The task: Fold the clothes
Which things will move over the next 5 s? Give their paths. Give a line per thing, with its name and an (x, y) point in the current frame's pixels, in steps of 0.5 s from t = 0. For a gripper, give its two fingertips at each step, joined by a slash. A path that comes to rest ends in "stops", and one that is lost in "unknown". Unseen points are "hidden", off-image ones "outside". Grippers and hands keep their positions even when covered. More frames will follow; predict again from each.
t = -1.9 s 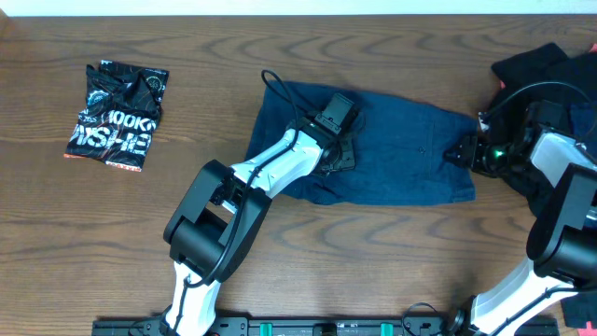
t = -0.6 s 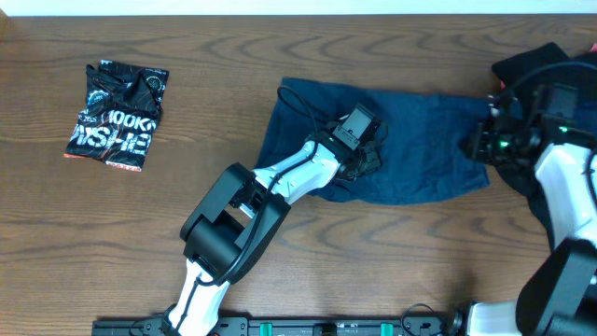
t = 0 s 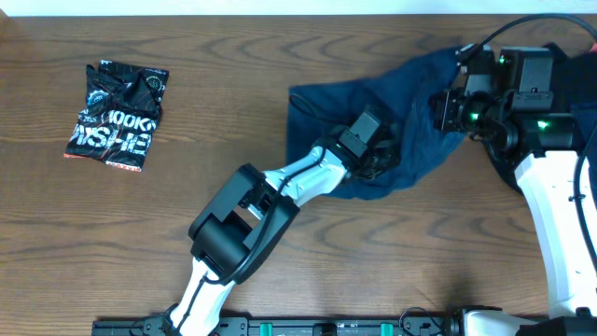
navy blue shorts: (375, 129) (375, 119) (367, 119) (358, 118) (352, 124) (347, 132) (342, 140) (337, 146) (329, 151) (326, 152) (324, 153)
robot's left gripper: (396, 157)/(403, 154) (382, 151)/(393, 148) (270, 129)/(275, 127) (273, 150)/(276, 149) (298, 178)/(299, 178) (318, 193)/(319, 192) (311, 193)/(314, 192) (264, 175)/(281, 168) (244, 170)/(261, 162) (256, 112)/(280, 106) (273, 138)/(293, 136)
robot's right gripper: (432, 98)/(432, 98) (423, 93)/(423, 93) (411, 93)/(411, 93) (413, 90)/(413, 90) (412, 83)/(412, 83) (352, 108)/(352, 108) (339, 133)/(339, 133) (328, 137)/(328, 137) (288, 158)/(303, 146) (387, 115)/(396, 114) (369, 151)/(376, 150)

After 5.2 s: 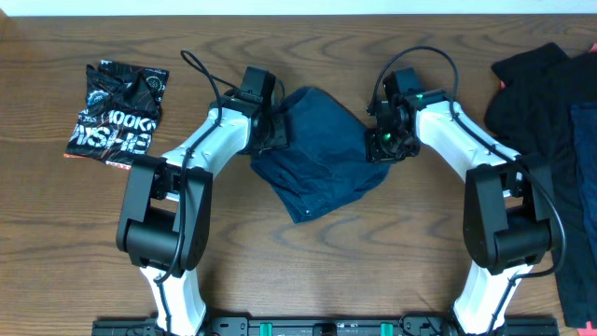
navy blue shorts: (322, 154) (317, 163) (313, 171) (310, 176) (304, 172) (263, 144) (153, 92) (132, 102) (112, 112) (104, 117) (104, 117)
robot's left gripper: (263, 143)/(283, 141) (259, 184)/(276, 180) (239, 129)/(281, 122) (244, 142)/(281, 151) (267, 158)/(272, 159) (219, 124)/(220, 124) (98, 100)/(99, 99) (41, 139)/(76, 109) (161, 108)/(203, 100) (187, 141)/(234, 140) (171, 188)/(222, 188)
robot's right gripper: (369, 159)/(375, 159) (372, 141)/(381, 140) (381, 104)/(403, 102) (388, 112)/(412, 111) (388, 115)/(413, 113) (398, 118)/(423, 116) (399, 118)/(424, 116) (400, 120)/(425, 118) (432, 88)/(466, 96) (477, 112)/(512, 123) (478, 163)/(533, 178)

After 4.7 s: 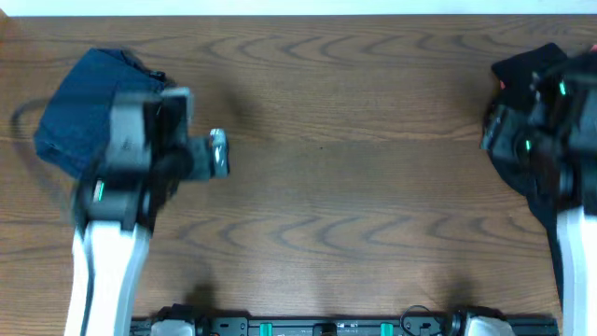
robot's left gripper: (175, 149)/(225, 149) (171, 204)/(221, 204) (171, 207)/(221, 206) (171, 207)/(221, 206) (171, 207)/(221, 206) (171, 207)/(221, 206) (171, 207)/(221, 206) (168, 208)/(219, 207) (162, 187)/(213, 188) (169, 189)/(218, 190) (169, 189)/(218, 190)
robot's right gripper: (487, 124)/(524, 136) (469, 185)/(522, 201) (465, 202)/(518, 219) (456, 178)/(512, 179) (436, 186)/(488, 182) stops

